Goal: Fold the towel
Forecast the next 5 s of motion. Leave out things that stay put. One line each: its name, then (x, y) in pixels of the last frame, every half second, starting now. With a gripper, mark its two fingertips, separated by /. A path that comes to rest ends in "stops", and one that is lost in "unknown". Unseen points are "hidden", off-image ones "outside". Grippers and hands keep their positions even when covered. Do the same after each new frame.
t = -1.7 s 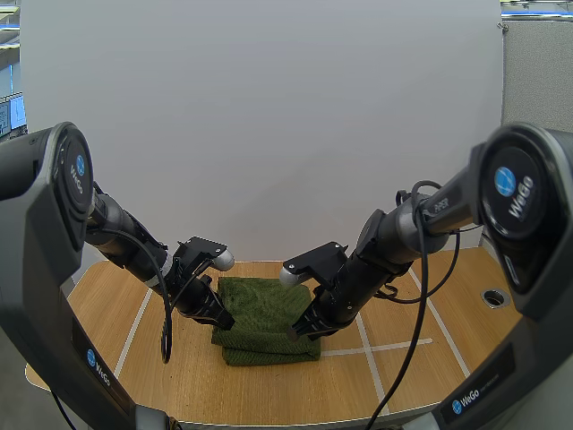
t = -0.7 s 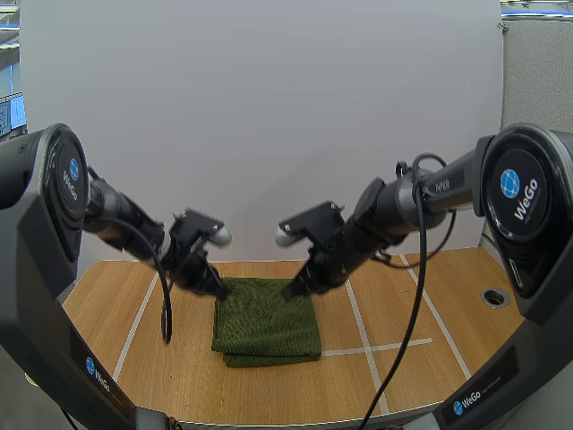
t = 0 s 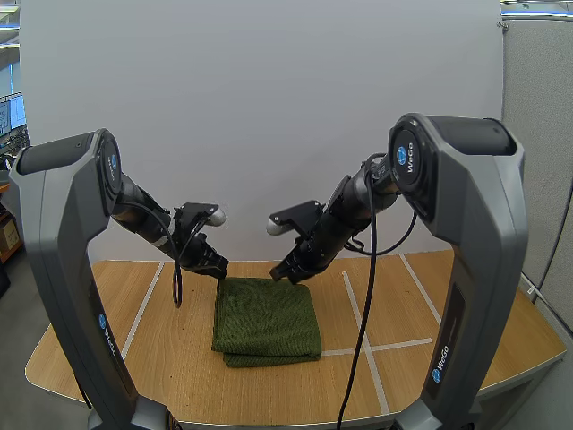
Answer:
green towel: (267, 322) (267, 322) (267, 322) (267, 322) (268, 322) (271, 322) (275, 322) (279, 322) (282, 320) (215, 283) (141, 260)
robot's left gripper: (225, 274)/(225, 274) (229, 293)/(229, 293) (228, 276)/(228, 276) (186, 284)/(190, 284) (188, 314)/(209, 310) (199, 314)/(218, 306) (241, 317)/(260, 311) (273, 320)/(293, 316) (283, 318)/(289, 317) (240, 281)/(247, 281) (142, 242)/(149, 244)
robot's right gripper: (293, 277)/(293, 277) (296, 299)/(296, 299) (295, 277)/(295, 277) (338, 283)/(338, 283) (345, 303)/(345, 303) (333, 328)/(333, 328) (325, 328)/(325, 328) (325, 328)/(325, 328) (325, 328)/(325, 328) (330, 304)/(330, 304) (333, 284)/(333, 284)

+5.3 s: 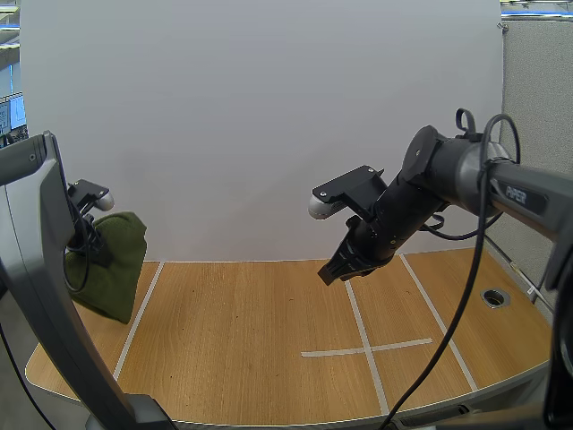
green towel: (105, 267) (103, 277) (107, 281) (111, 280) (107, 283) (107, 286) stops
robot's left gripper: (103, 255)/(110, 259) (90, 266)/(96, 270) (98, 276)/(103, 280) (106, 276)/(111, 279) (101, 278)/(106, 281) (90, 265)/(107, 276) (68, 229)/(87, 242) (71, 218)/(77, 221) (94, 149)/(94, 149) (147, 114)/(148, 114) (166, 112)/(166, 112)
robot's right gripper: (339, 274)/(339, 274) (348, 276)/(348, 276) (353, 279)/(353, 279) (353, 283)/(353, 283) (353, 283)/(353, 283) (353, 283)/(353, 283) (353, 284)/(353, 284) (353, 284)/(353, 284) (368, 227)/(368, 227) (432, 178)/(432, 178) (399, 247)/(399, 247)

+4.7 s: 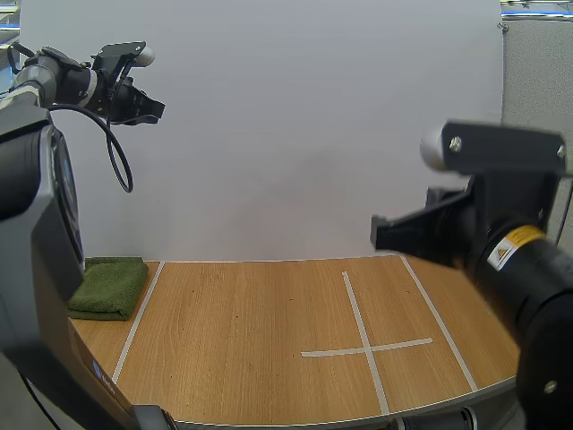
robot's left gripper: (154, 115)/(154, 115) (168, 108)/(168, 108) (177, 149)/(177, 149) (186, 207)/(186, 207) (150, 225)/(150, 225) (160, 292)/(160, 292) (166, 316)/(166, 316) stops
robot's right gripper: (433, 182)/(433, 182) (389, 248)/(389, 248) (377, 250)/(377, 250) (377, 250)/(377, 250) (377, 250)/(377, 250) (377, 250)/(377, 250) (377, 250)/(377, 250) (377, 250)/(377, 250) (392, 246)/(392, 246) (386, 311)/(386, 311) (384, 333)/(384, 333)

